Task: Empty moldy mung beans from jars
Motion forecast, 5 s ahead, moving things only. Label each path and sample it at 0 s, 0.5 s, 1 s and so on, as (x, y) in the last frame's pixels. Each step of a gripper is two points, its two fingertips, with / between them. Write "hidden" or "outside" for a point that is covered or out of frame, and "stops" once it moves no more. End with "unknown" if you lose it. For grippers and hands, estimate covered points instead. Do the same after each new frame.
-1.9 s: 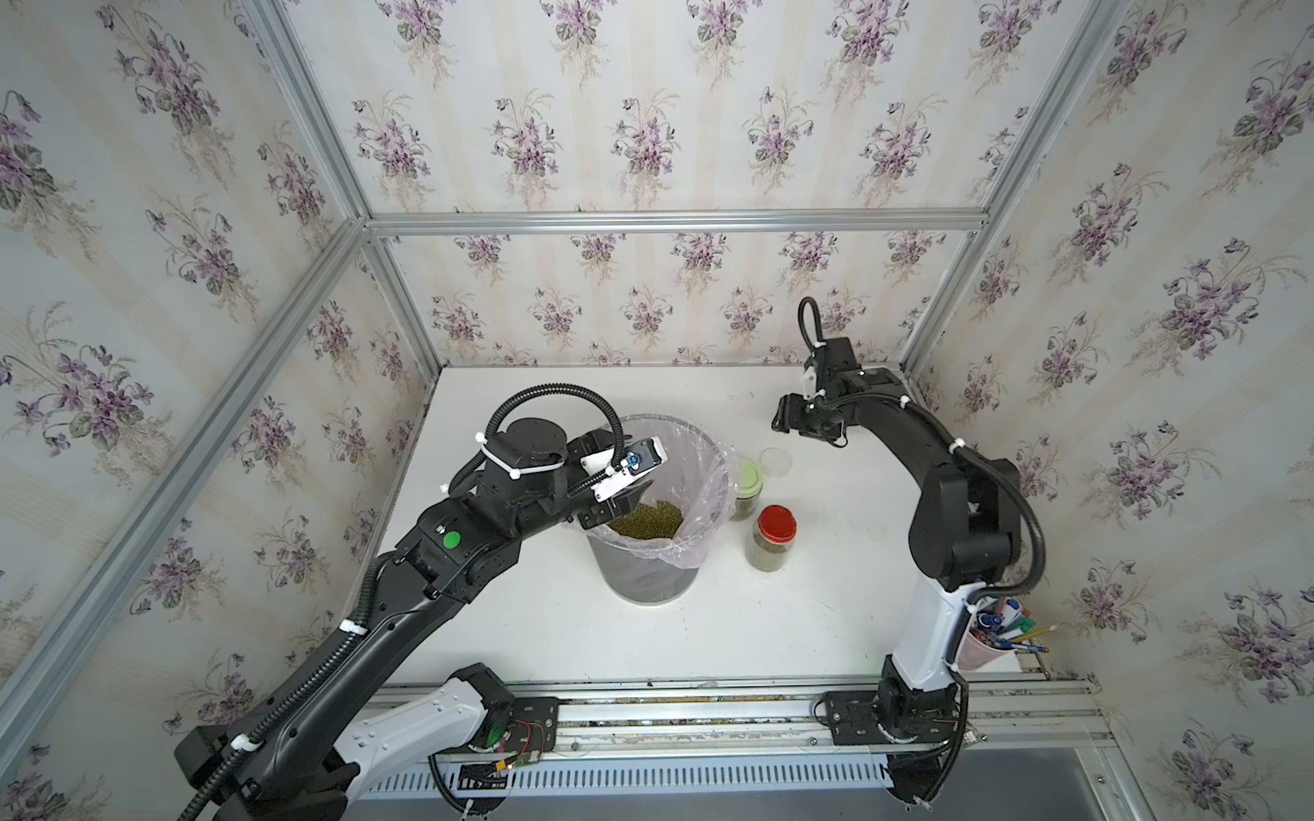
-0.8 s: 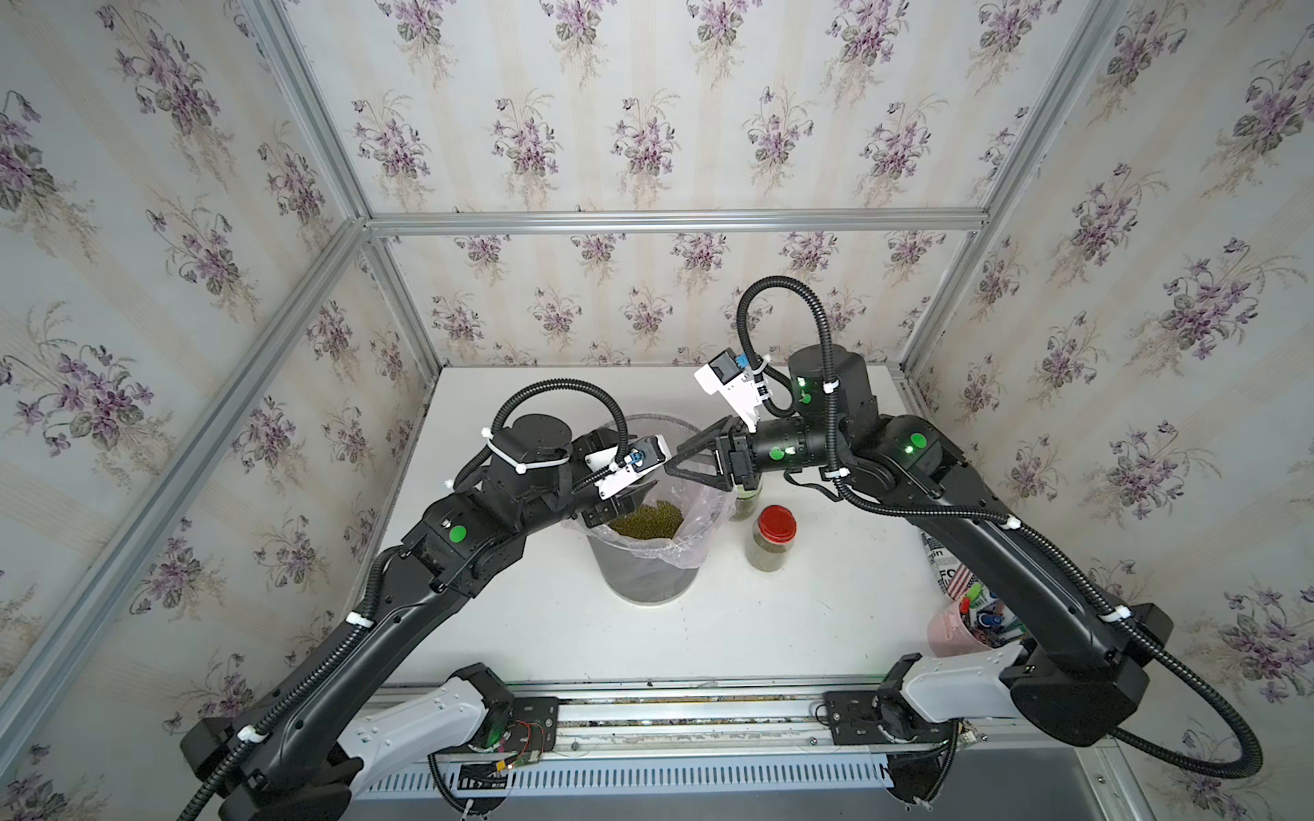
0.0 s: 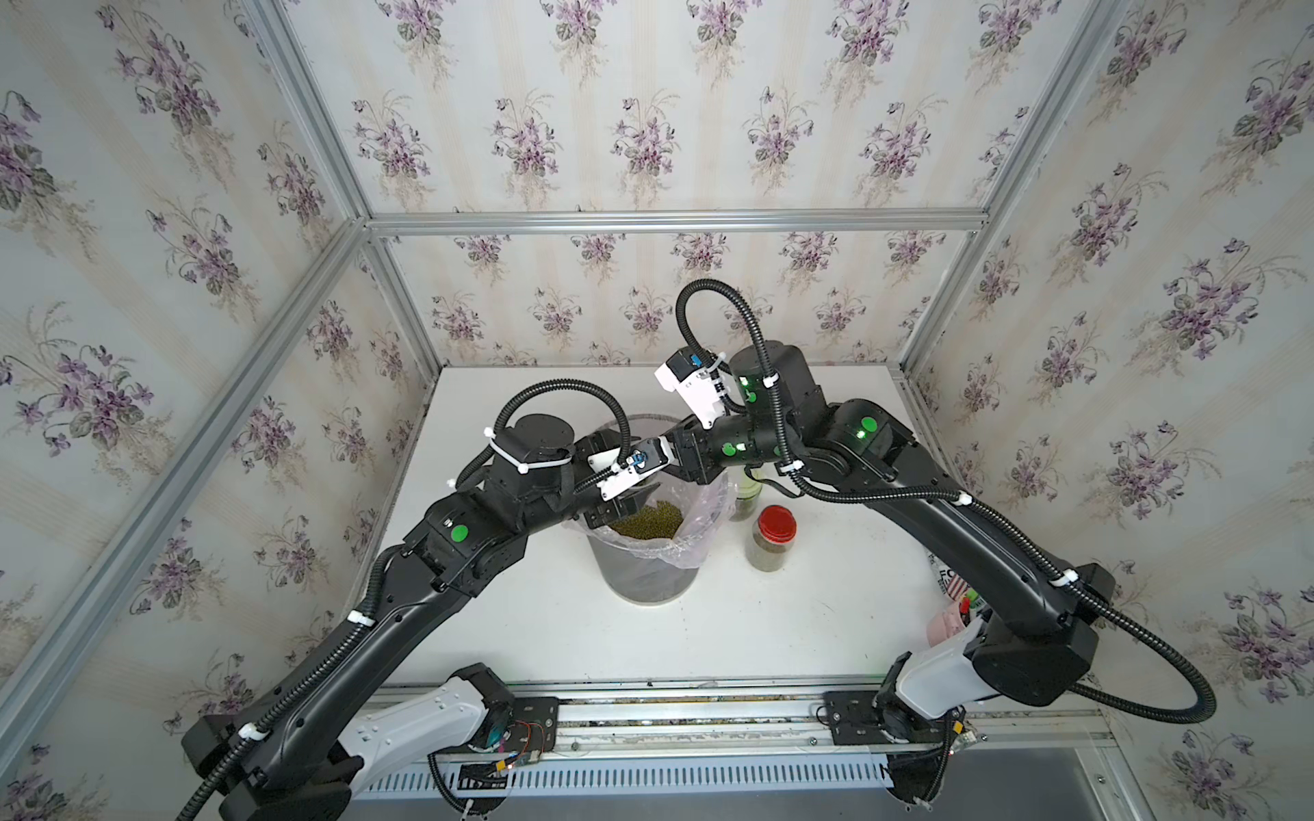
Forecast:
clear jar: (643, 470) (643, 472) (645, 474) (644, 467) (641, 435) (645, 398) (662, 395) (663, 387) (665, 379) (659, 375) (652, 373)
robot's left gripper: (640, 442)/(657, 483) (632, 453)/(648, 493) (639, 449)/(655, 490) (642, 441)/(658, 483) (638, 402)/(662, 440) (645, 358)/(674, 393) (665, 364)/(691, 396) (672, 356)/(697, 389) (664, 374)/(695, 413) (662, 381)/(687, 416) (658, 382)/(684, 417)
robot's right gripper: (641, 457)/(653, 449) (647, 458)/(649, 457) (642, 464)/(656, 455) (663, 451)/(681, 440) (722, 425)/(733, 424) (693, 416)/(698, 416) (652, 434)/(654, 434) (639, 443)/(641, 444) (636, 441)/(637, 440) (626, 446)/(627, 443) (617, 458)/(620, 454)

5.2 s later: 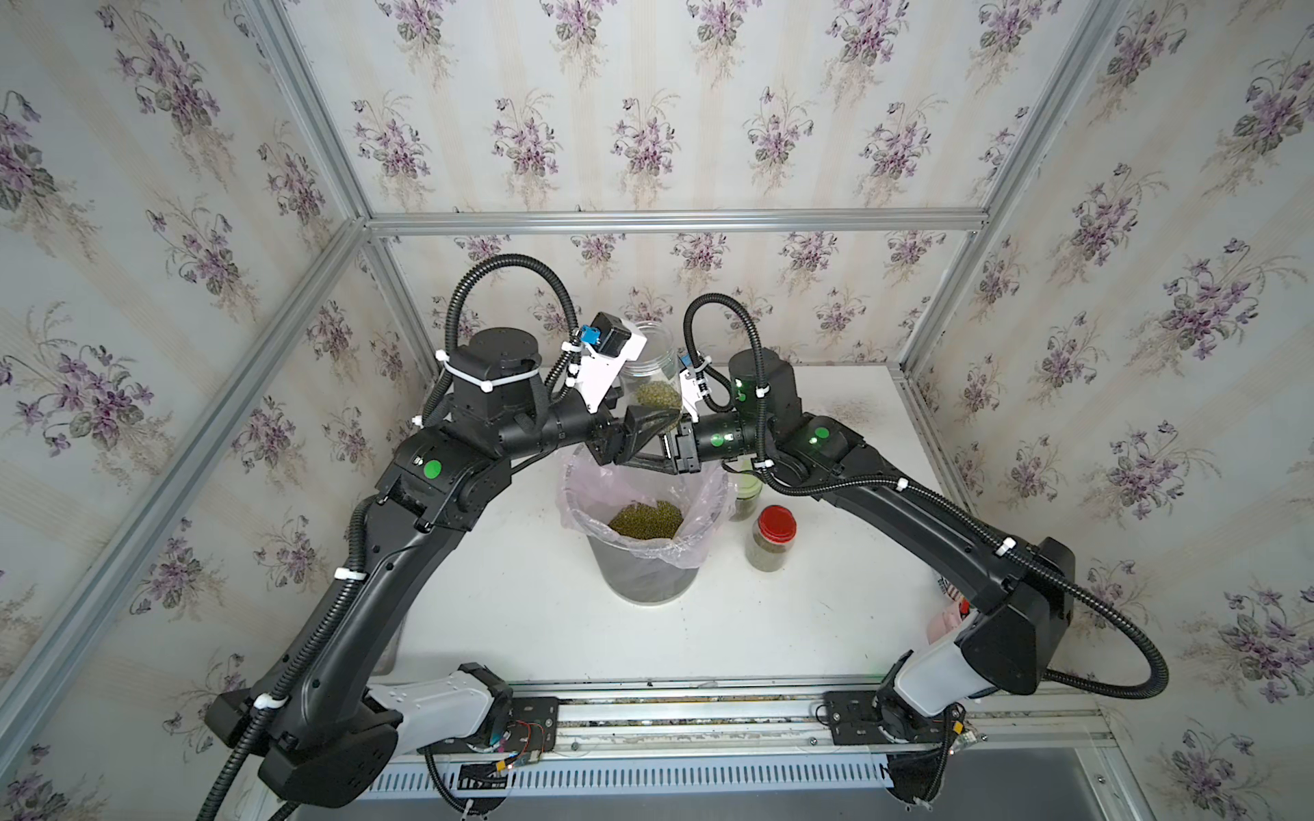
clear jar: (649, 372) (647, 372) (652, 374) (653, 375) (650, 391) (660, 412) (665, 419) (673, 431) (678, 437) (683, 426) (689, 414)
robot's left gripper: (657, 382)/(683, 415) (656, 382)/(682, 415) (652, 383)/(679, 414) (662, 374)/(684, 410) (660, 397)/(680, 428) (673, 417)/(688, 447) (678, 425)/(692, 454) (684, 432)/(697, 460) (676, 415)/(698, 463) (675, 416)/(697, 465) (685, 412)/(704, 457)
robot's right gripper: (614, 460)/(619, 456) (612, 463)/(618, 459) (604, 470)/(611, 465) (654, 449)/(669, 442) (711, 407)/(724, 392) (690, 413)/(695, 391) (662, 409)/(667, 387) (643, 421)/(647, 397) (650, 431)/(653, 411) (665, 407)/(669, 391) (677, 390)/(678, 375)

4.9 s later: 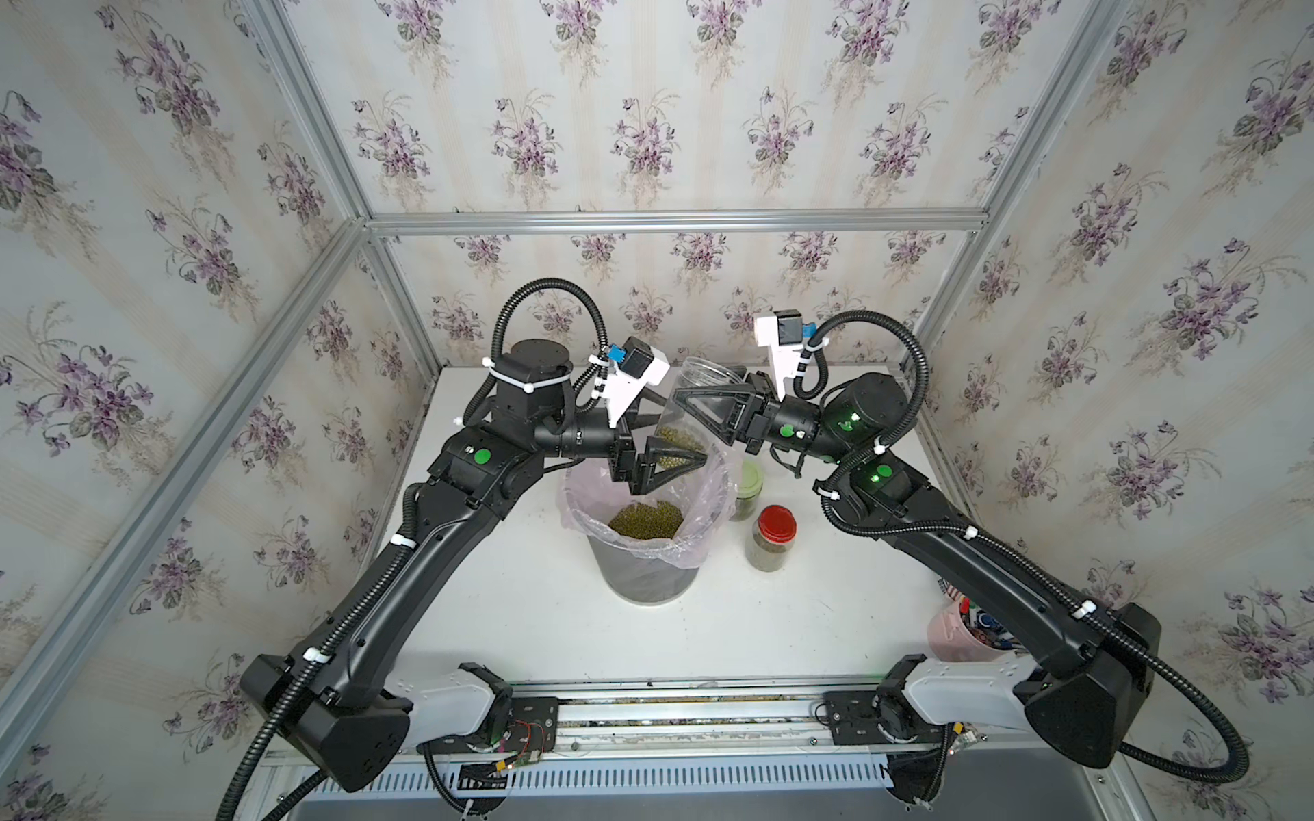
clear jar: (690, 415) (687, 410) (687, 408) (683, 407) (653, 405) (606, 423) (596, 434) (600, 457) (609, 473) stops
robot's left gripper: (684, 412)/(703, 459) (691, 418)/(703, 450) (696, 424)/(704, 445) (693, 419)/(702, 443) (653, 414)/(669, 441) (583, 419)/(607, 450) (566, 412)/(583, 447) (557, 418)/(565, 453) (565, 420)/(561, 454) stops
robot's right gripper: (677, 393)/(677, 378) (673, 386)/(673, 371) (672, 388)/(674, 372) (678, 386)/(684, 364) (742, 350)/(771, 340) (760, 375)/(799, 378) (765, 391)/(804, 394) (764, 397)/(803, 400) (760, 400)/(798, 404) stops

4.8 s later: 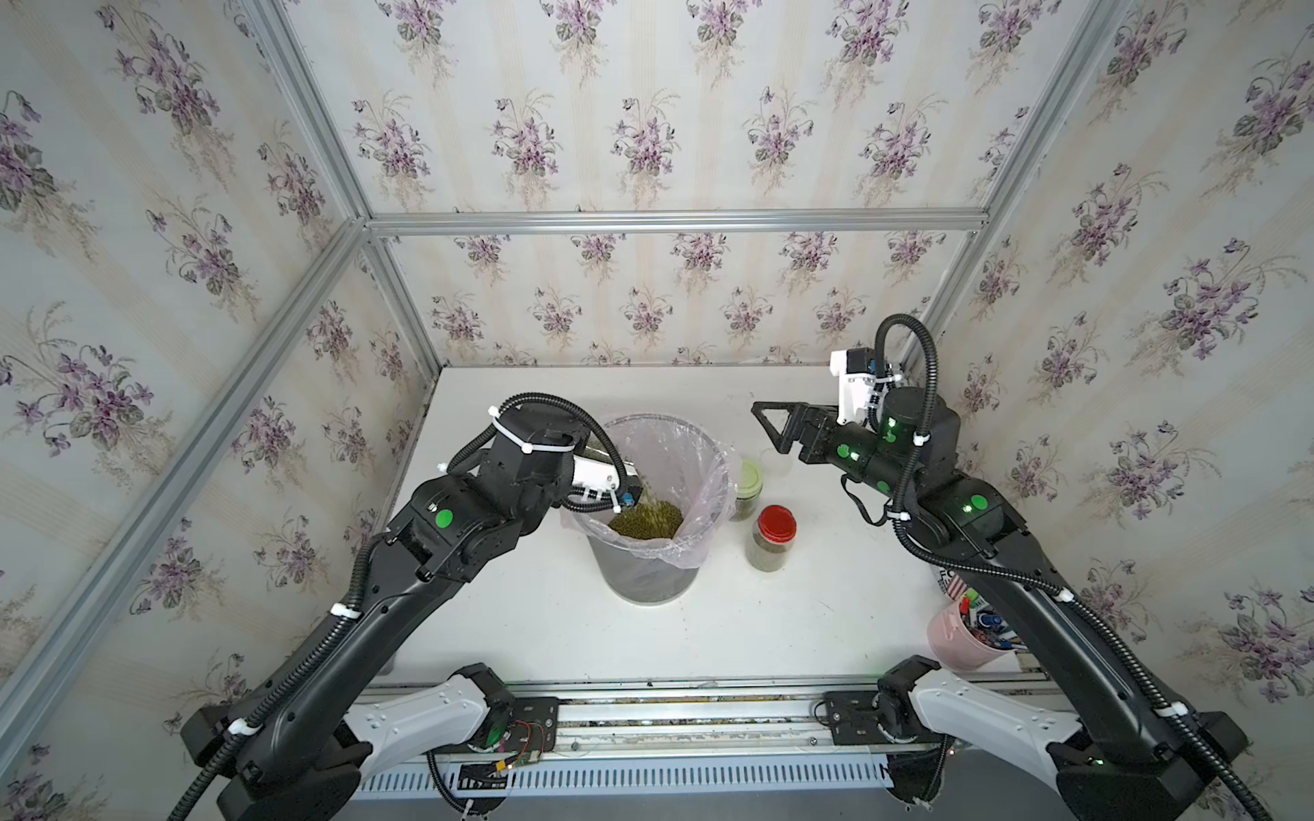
clear jar: (616, 482) (613, 480) (612, 477) (613, 474) (614, 474) (626, 483) (630, 485) (629, 482) (628, 477) (630, 452) (632, 427)
robot's left gripper: (575, 417)/(563, 449) (573, 416)/(562, 448) (571, 411)/(561, 443) (574, 408)/(561, 439) (578, 404)/(563, 434) (601, 411)/(581, 438) (589, 402)/(568, 429) (596, 403)/(574, 430) (597, 403)/(576, 430) (608, 403)/(608, 439) (609, 406)/(625, 441)
robot's right gripper: (758, 406)/(795, 409) (758, 403)/(794, 407) (756, 406)/(792, 409) (755, 410)/(792, 413) (756, 405)/(793, 408) (755, 406)/(793, 410) (755, 407)/(793, 411) (753, 410)/(790, 414) (751, 409)/(788, 414) (751, 404)/(789, 405) (744, 395)/(777, 388)

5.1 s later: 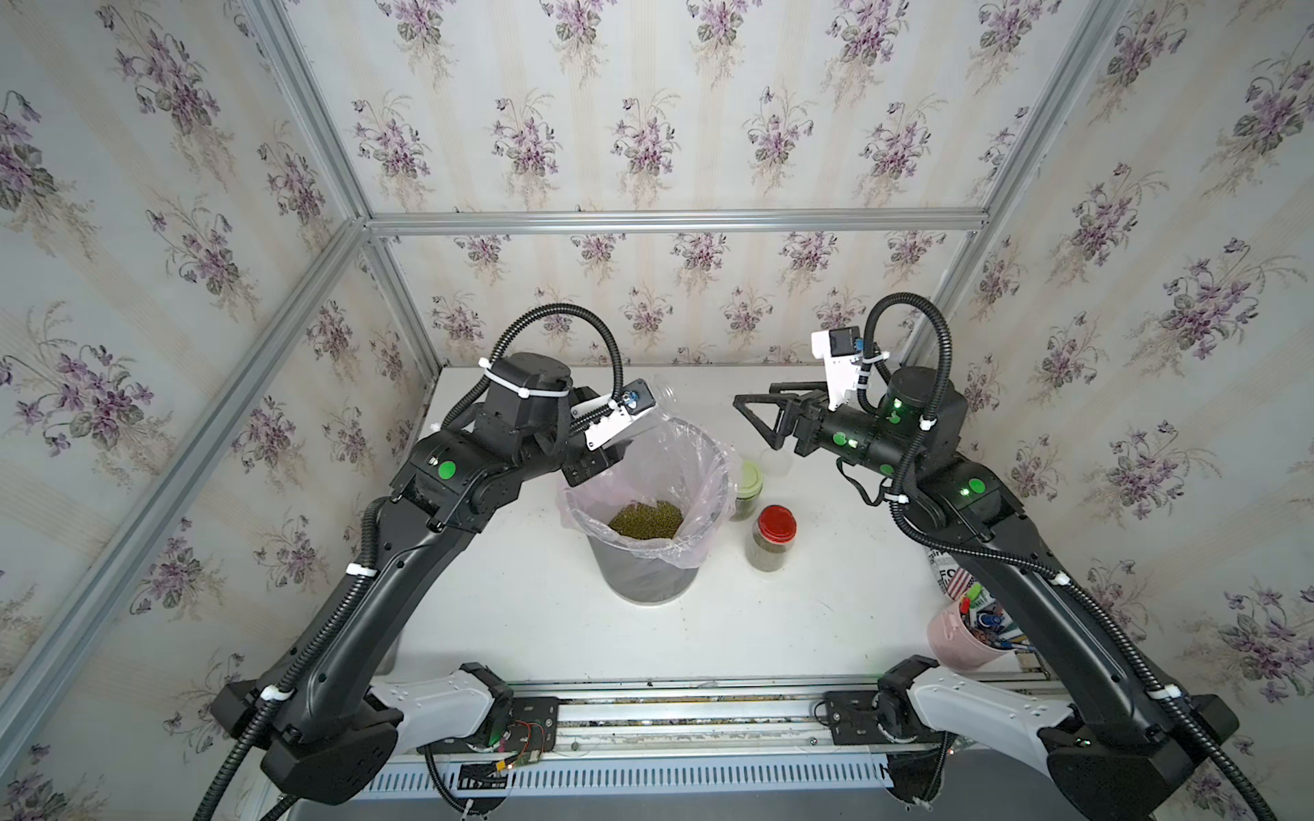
clear jar: (632, 423) (651, 406) (665, 400) (668, 401) (669, 402) (687, 376) (774, 361) (797, 404) (802, 418) stops
robot's left gripper: (610, 407)/(627, 441) (639, 409)/(657, 439) (662, 408)/(677, 437) (666, 415)/(681, 442) (666, 414)/(681, 441) (625, 389)/(667, 434) (495, 382)/(567, 387) (479, 398)/(552, 401) (493, 405)/(563, 411) stops
robot's right gripper: (739, 399)/(770, 389) (704, 438)/(716, 411) (670, 428)/(683, 398) (660, 408)/(671, 380) (656, 405)/(663, 385) (667, 376)/(684, 360) (748, 334)/(781, 332) (802, 382)/(833, 388) (827, 392)/(854, 401) (829, 384)/(854, 393) (835, 407)/(860, 417)

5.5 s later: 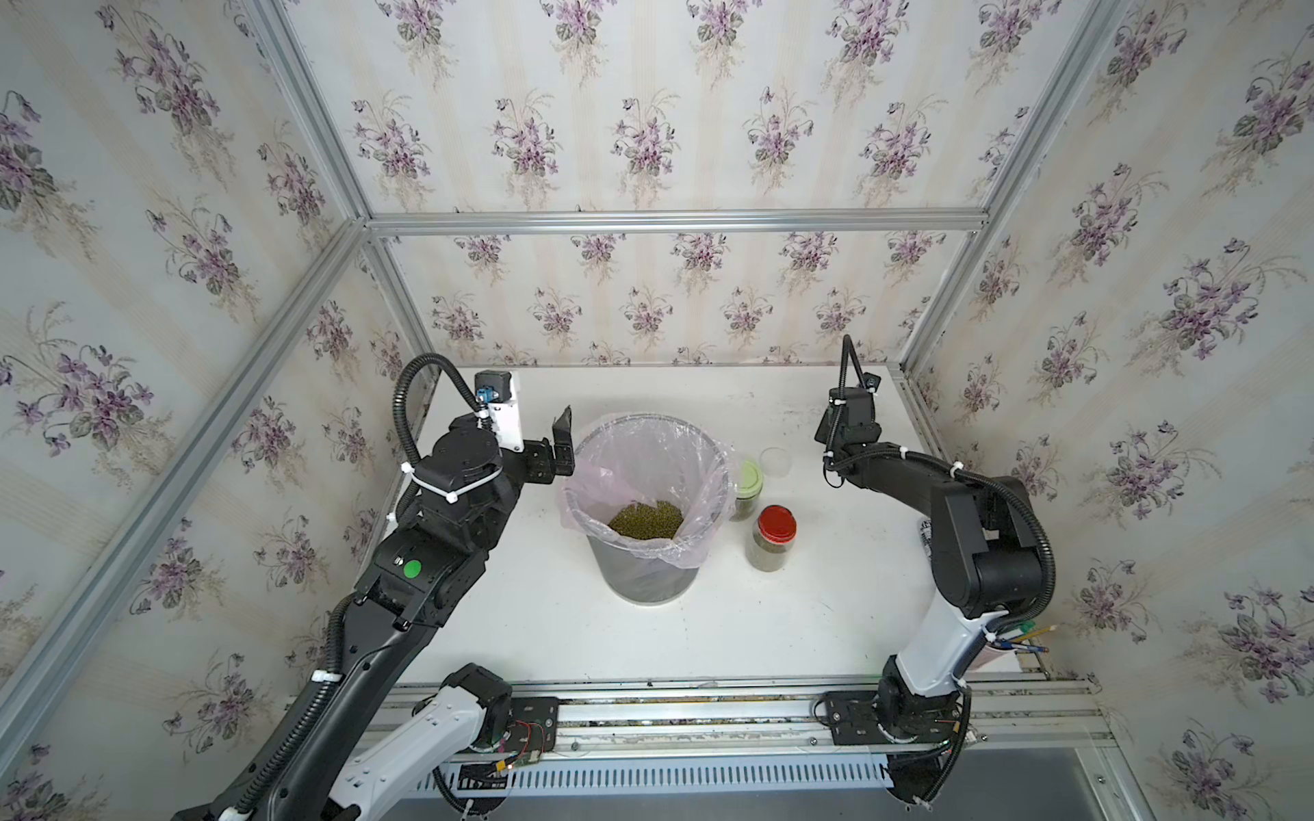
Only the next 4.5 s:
clear jar: (801, 425) (801, 425) (817, 390) (803, 404) stops
robot's left gripper: (499, 406)/(568, 412) (496, 407)/(565, 411) (493, 409)/(562, 411) (490, 409)/(560, 412) (490, 410)/(559, 412) (482, 410)/(553, 411) (479, 411)/(550, 410) (473, 410)/(545, 407) (462, 407)/(536, 403) (447, 403)/(524, 397)
robot's right gripper: (835, 416)/(860, 425) (829, 420)/(854, 430) (845, 373)/(869, 382) (834, 396)/(857, 404) (831, 393)/(857, 400) (825, 398)/(857, 407) (825, 403)/(861, 415) (824, 409)/(863, 422) (827, 413)/(869, 428) (811, 426)/(854, 438)

